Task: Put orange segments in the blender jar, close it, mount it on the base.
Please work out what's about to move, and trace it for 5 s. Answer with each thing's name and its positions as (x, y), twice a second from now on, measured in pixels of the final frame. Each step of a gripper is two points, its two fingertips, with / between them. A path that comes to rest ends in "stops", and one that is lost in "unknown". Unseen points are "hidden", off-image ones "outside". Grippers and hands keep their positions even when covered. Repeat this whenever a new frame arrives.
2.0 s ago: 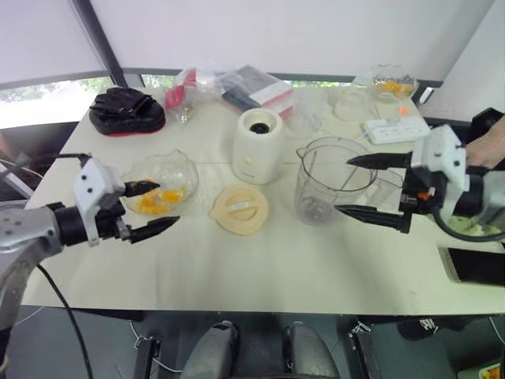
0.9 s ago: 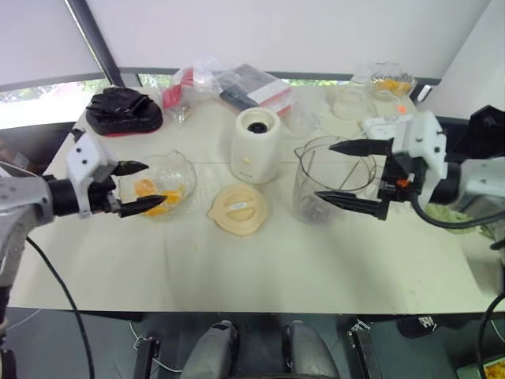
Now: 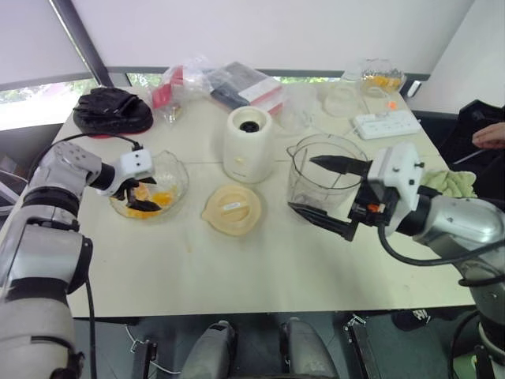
orange segment: (163, 197) (163, 197) (163, 197) (163, 197) (163, 197) (162, 195) (161, 193) (172, 150) (200, 51) (263, 44) (285, 119)
left gripper: (162, 208)/(156, 182) (159, 212)/(156, 189) (165, 206)/(160, 186) (169, 204)/(164, 187) (170, 203)/(165, 187) (168, 201)/(163, 189) (166, 198)/(161, 190) (177, 153)/(173, 147) (204, 51)/(201, 43) (276, 35)/(272, 23) (308, 94)/(305, 72)
right gripper: (287, 203)/(309, 159) (289, 202)/(310, 158) (286, 201)/(303, 156) (286, 201)/(304, 156) (286, 201)/(303, 155) (284, 201)/(301, 155) (282, 200)/(298, 155) (282, 202)/(299, 158) (286, 207)/(304, 165) (298, 212)/(320, 171) (312, 212)/(342, 174)

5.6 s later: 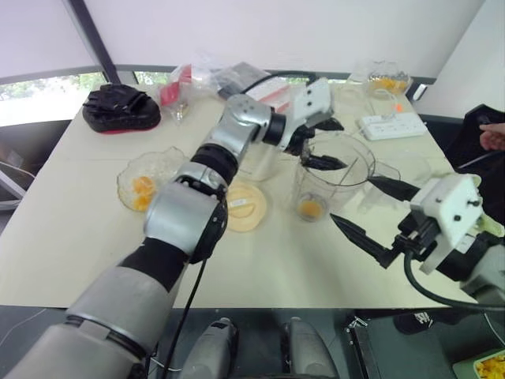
left gripper: (347, 166)/(344, 130) (319, 155)/(313, 115) (264, 227)/(261, 191) (260, 221)/(250, 185) (254, 223)/(242, 187) (253, 221)/(240, 185) (251, 223)/(239, 186) (250, 223)/(237, 186) stops
right gripper: (330, 213)/(368, 178) (360, 204)/(402, 176) (414, 174)/(468, 160) (422, 186)/(467, 182) (413, 193)/(455, 189) (411, 189)/(451, 185) (415, 184)/(450, 180) (422, 179)/(450, 175) (428, 177)/(444, 175) (432, 174)/(439, 173) (422, 177)/(429, 177)

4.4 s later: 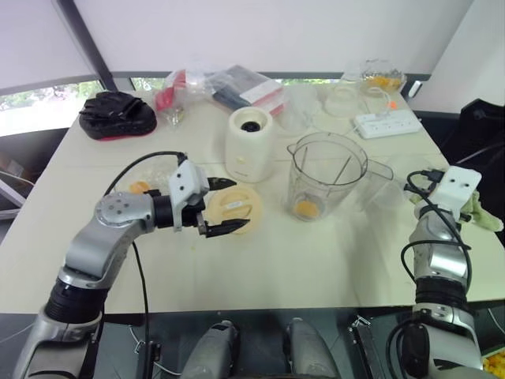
translucent plastic measuring cup: (399, 182) (397, 182) (394, 181) stops
right gripper: (432, 174)/(439, 173) (424, 177)/(431, 176) (414, 180)/(421, 179) (402, 183)/(409, 182) (400, 187)/(418, 185) (398, 192)/(428, 188) (395, 194)/(434, 189) (401, 191)/(435, 187) (407, 188)/(435, 184) (409, 184)/(432, 181) (412, 184)/(428, 182)

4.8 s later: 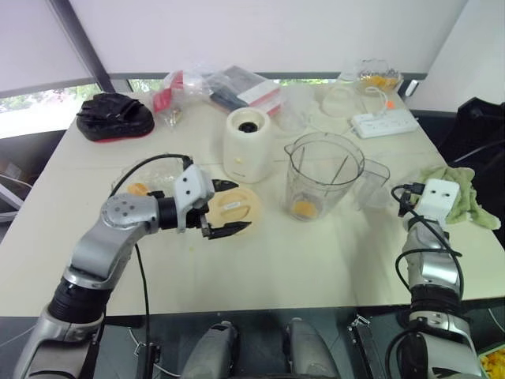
translucent plastic measuring cup: (391, 183) (394, 184) (397, 183) (401, 182) (419, 140) (407, 113) (387, 91) (372, 84) (365, 103) (359, 118) (356, 124)
left gripper: (252, 222)/(239, 185) (250, 222)/(238, 185) (249, 221)/(238, 184) (249, 221)/(238, 182) (248, 228)/(244, 188) (244, 231)/(246, 192) (239, 232)/(248, 195) (237, 235)/(250, 199) (236, 238)/(250, 203) stops
right gripper: (406, 186)/(428, 183) (420, 182)/(428, 180) (425, 178)/(432, 176) (430, 174)/(437, 173) (457, 123)/(464, 121) (448, 85)/(456, 83) (431, 53)/(439, 50) (413, 38)/(421, 34) (396, 55)/(402, 51) (380, 71)/(385, 67) (374, 77)/(380, 73)

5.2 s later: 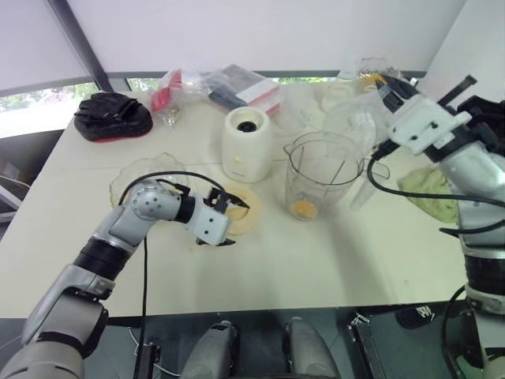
translucent plastic measuring cup: (356, 126) (410, 126) (425, 152) (412, 167) (401, 178) (397, 183) (395, 186) stops
left gripper: (235, 242)/(249, 208) (232, 242)/(247, 209) (227, 243)/(243, 210) (226, 242)/(241, 211) (223, 244)/(241, 212) (223, 244)/(240, 212) (223, 244)/(240, 213) (224, 244)/(241, 213) (224, 246)/(241, 215) stops
right gripper: (375, 78)/(380, 74) (451, 110)/(458, 107) (461, 154)/(467, 154) (443, 169)/(450, 170) (432, 179)/(438, 181) (427, 184)/(433, 185) (424, 186)/(431, 188) (424, 186)/(431, 188) (422, 185)/(432, 187) (420, 183)/(432, 186) (415, 185)/(437, 190)

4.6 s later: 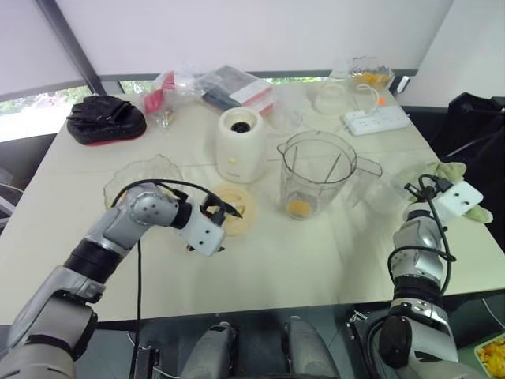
left gripper: (224, 249)/(242, 217) (224, 249)/(242, 217) (225, 249)/(242, 217) (225, 250)/(242, 219) (225, 251)/(241, 219) (218, 245)/(234, 213) (211, 229)/(222, 197) (220, 223)/(225, 194) (225, 218)/(226, 193) (231, 211)/(229, 191) (235, 212)/(232, 192)
right gripper: (418, 183)/(434, 187) (414, 185)/(438, 190) (409, 187)/(443, 194) (408, 192)/(448, 200) (404, 193)/(449, 198) (382, 192)/(427, 184) (335, 206)/(365, 177) (312, 216)/(338, 180) (308, 222)/(334, 184) (306, 226)/(332, 187) (305, 228)/(333, 192)

